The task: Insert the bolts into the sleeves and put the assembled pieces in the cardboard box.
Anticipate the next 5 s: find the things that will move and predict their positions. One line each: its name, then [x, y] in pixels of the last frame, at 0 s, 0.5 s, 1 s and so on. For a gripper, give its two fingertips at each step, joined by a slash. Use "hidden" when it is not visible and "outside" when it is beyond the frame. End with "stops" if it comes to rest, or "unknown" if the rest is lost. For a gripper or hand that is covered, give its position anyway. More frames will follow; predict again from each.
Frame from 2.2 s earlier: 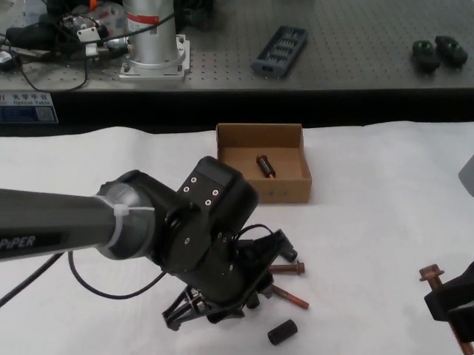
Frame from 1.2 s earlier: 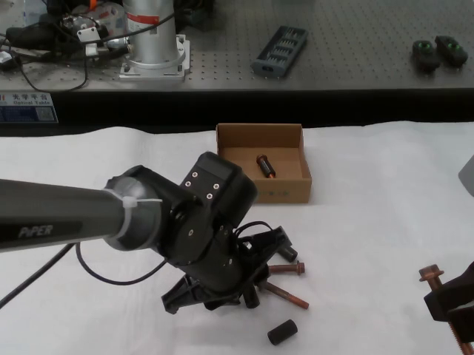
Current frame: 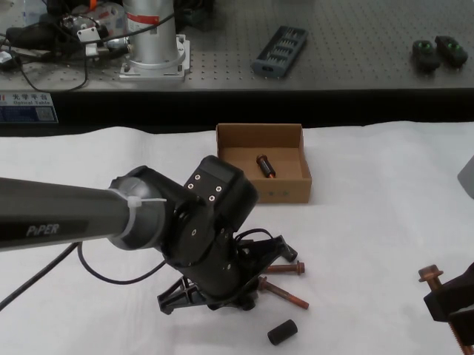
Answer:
rusty flange bolt: [449, 313] [400, 262] [350, 212] [304, 172] [268, 176] [239, 173] [230, 153] [213, 160] [217, 160] [222, 160] [224, 162]
black cylindrical sleeve: [247, 299] [249, 296] [250, 294] [250, 289] [243, 279] [235, 265] [225, 239] [226, 237] [225, 234] [224, 232] [223, 226]
left gripper: [241, 305]/[256, 296] [246, 304]/[257, 291] [252, 302]/[258, 287] [254, 298]/[258, 281] [247, 287]/[251, 270] [238, 273]/[243, 255] [230, 249]/[233, 230] [230, 246]/[233, 228] [230, 243]/[232, 225] [229, 239]/[230, 222] [229, 233]/[229, 217]
right gripper: [430, 308]/[441, 294] [383, 258]/[394, 246] [337, 207]/[346, 197] [292, 167]/[300, 159] [257, 170]/[265, 162] [227, 167]/[236, 159] [216, 147]/[226, 139] [200, 154]/[209, 146] [205, 154]/[214, 146] [210, 153]/[219, 145] [212, 154]/[221, 146]

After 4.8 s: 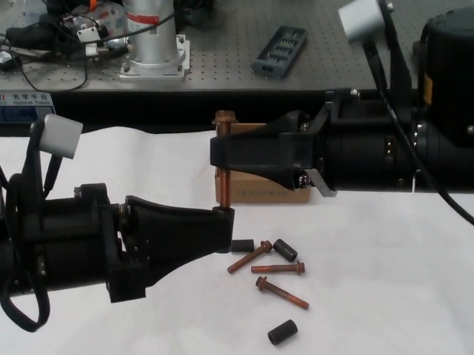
rusty flange bolt: [224, 160] [224, 163] [221, 184] [224, 188] [225, 192] [220, 193] [205, 188] [221, 169] [259, 143] [250, 161] [246, 169]
black cylindrical sleeve: [223, 230] [223, 220] [224, 237] [224, 227] [224, 221] [219, 205] [206, 180] [222, 160] [261, 136] [252, 156] [248, 165]
left gripper: [229, 237]/[230, 220] [228, 226]/[228, 211] [230, 243]/[230, 227] [230, 233]/[229, 217] [230, 226]/[228, 210] [225, 209]/[223, 194] [213, 183]/[211, 170] [230, 164]/[226, 152] [266, 141]/[258, 130] [261, 158]/[248, 150] [256, 155]/[249, 136]
right gripper: [213, 153]/[221, 145] [211, 156]/[221, 148] [207, 177]/[217, 169] [211, 184]/[220, 175] [212, 189]/[222, 178] [212, 206]/[223, 194] [241, 223]/[253, 209] [354, 307]/[387, 268] [420, 341]/[432, 323] [420, 335]/[429, 321] [422, 331]/[429, 319]

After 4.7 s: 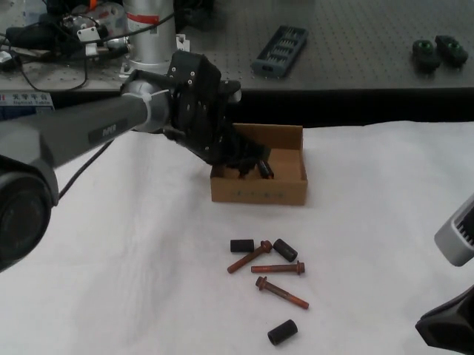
left gripper: [258, 166]/[244, 158] [254, 148]/[253, 122] [239, 146]/[246, 108] [179, 208]/[177, 181] [130, 283]/[116, 265] [121, 291]/[104, 279] stops
right gripper: [420, 332]/[427, 320] [423, 331]/[431, 319] [432, 325]/[439, 314] [463, 302]/[468, 293] [464, 304]/[471, 294] [458, 302]/[465, 291] [358, 339]/[376, 311] [287, 304]/[284, 273] [273, 305]/[280, 276] [272, 308]/[280, 282] [272, 303]/[278, 289]

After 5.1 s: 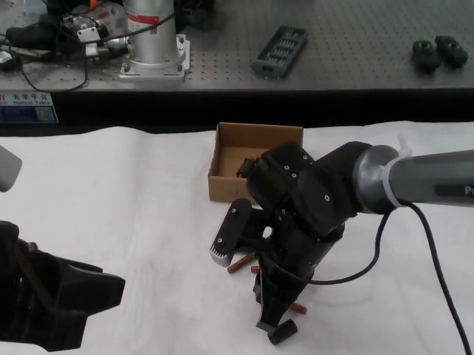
rusty flange bolt: [281, 299] [307, 246] [333, 193] [400, 253] [455, 300] [457, 300] [457, 300] [457, 300] [447, 290] [395, 238] [344, 186]
left gripper: [121, 293]/[101, 278] [124, 288]/[104, 270] [127, 283]/[107, 262] [205, 312]/[200, 287] [278, 339]/[285, 307] [286, 345]/[297, 316] [285, 344]/[295, 320] [283, 342]/[292, 322] [284, 336]/[290, 318] [294, 311]/[295, 294] [305, 285]/[299, 269]
right gripper: [273, 302]/[278, 291] [293, 248]/[301, 236] [313, 195]/[324, 180] [377, 250]/[388, 234] [431, 294]/[442, 278] [433, 295]/[444, 279] [433, 295]/[444, 279] [433, 295]/[444, 279] [423, 284]/[434, 268] [375, 227]/[386, 215] [327, 170]/[338, 163]

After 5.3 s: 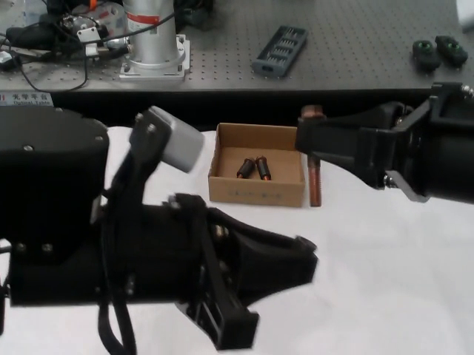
rusty flange bolt: [313, 155] [308, 127] [306, 121] [301, 135] [297, 124] [301, 113] [295, 113] [296, 109] [297, 105] [294, 107] [286, 120]
black cylindrical sleeve: [301, 260] [283, 236] [285, 210] [286, 207] [286, 204] [287, 196] [287, 196] [283, 191] [285, 182] [287, 174] [278, 168]
left gripper: [312, 270]/[302, 254] [293, 245]/[285, 229] [296, 218]/[286, 203] [298, 214]/[288, 200] [298, 212]/[288, 197] [299, 202]/[290, 187] [299, 202]/[290, 187] [296, 195]/[287, 182] [298, 185]/[289, 173] [301, 177]/[291, 165] [291, 170]/[282, 158]
right gripper: [298, 136]/[309, 131] [293, 105]/[305, 99] [292, 98]/[304, 92] [288, 112]/[300, 106] [284, 102]/[295, 97] [290, 91]/[301, 87] [282, 91]/[294, 86] [283, 87]/[295, 82] [284, 81]/[297, 76] [281, 83]/[293, 78] [276, 99]/[288, 94]

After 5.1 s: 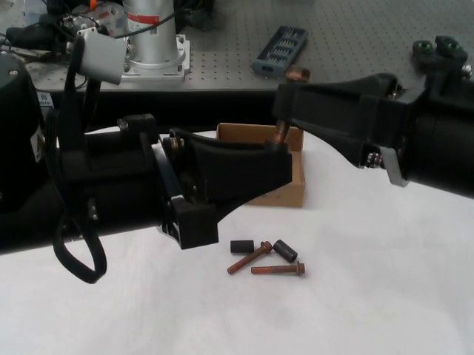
rusty flange bolt: hidden hidden hidden hidden hidden hidden [243, 170] [240, 171] [234, 169] stops
black cylindrical sleeve: hidden hidden hidden hidden hidden hidden [245, 168] [242, 169] [234, 166] stops
rusty flange bolt: [284, 123] [270, 147] [256, 171] [247, 171] [238, 172] [251, 146] [261, 138] [257, 165] [260, 172] stops
black cylindrical sleeve: [276, 166] [267, 163] [259, 160] [250, 162] [242, 164] [255, 139] [263, 133] [257, 163] [260, 171] stops
bolt with black sleeve: hidden hidden hidden hidden [263, 169] [263, 169] [264, 169] [267, 170] [285, 172] [285, 172] [278, 171]
left gripper: [289, 169]/[280, 157] [279, 167]/[271, 154] [270, 165]/[261, 152] [260, 169]/[253, 154] [251, 172]/[245, 156] [261, 146]/[254, 133] [266, 131]/[263, 121] [256, 148]/[269, 137] [256, 147]/[270, 128] [198, 184]/[218, 162] [133, 271]/[128, 249]
right gripper: [275, 103]/[287, 98] [266, 131]/[278, 125] [256, 160]/[270, 153] [343, 221]/[354, 212] [431, 282]/[439, 271] outside outside outside outside outside outside

